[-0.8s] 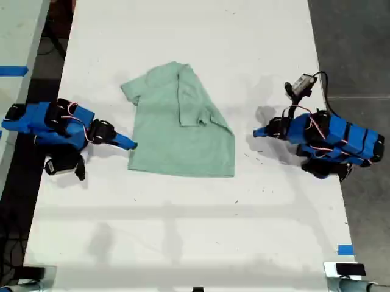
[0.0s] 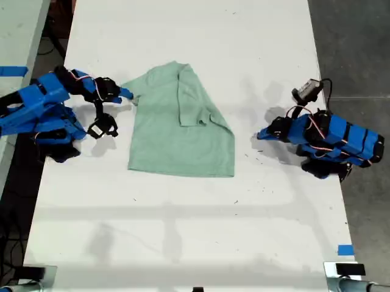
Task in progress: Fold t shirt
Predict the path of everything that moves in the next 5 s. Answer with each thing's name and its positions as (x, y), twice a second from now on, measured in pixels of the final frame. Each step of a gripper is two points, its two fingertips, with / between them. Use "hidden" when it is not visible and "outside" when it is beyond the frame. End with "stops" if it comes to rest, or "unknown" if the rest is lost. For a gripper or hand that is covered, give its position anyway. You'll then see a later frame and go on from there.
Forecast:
robot's left gripper: (125, 100)/(131, 98) (120, 83)/(128, 81) (128, 83)/(129, 83) (169, 84)/(170, 84) (174, 81)/(175, 81) (128, 83)/(128, 83) (137, 126)/(138, 126) (134, 121)/(136, 118) stops

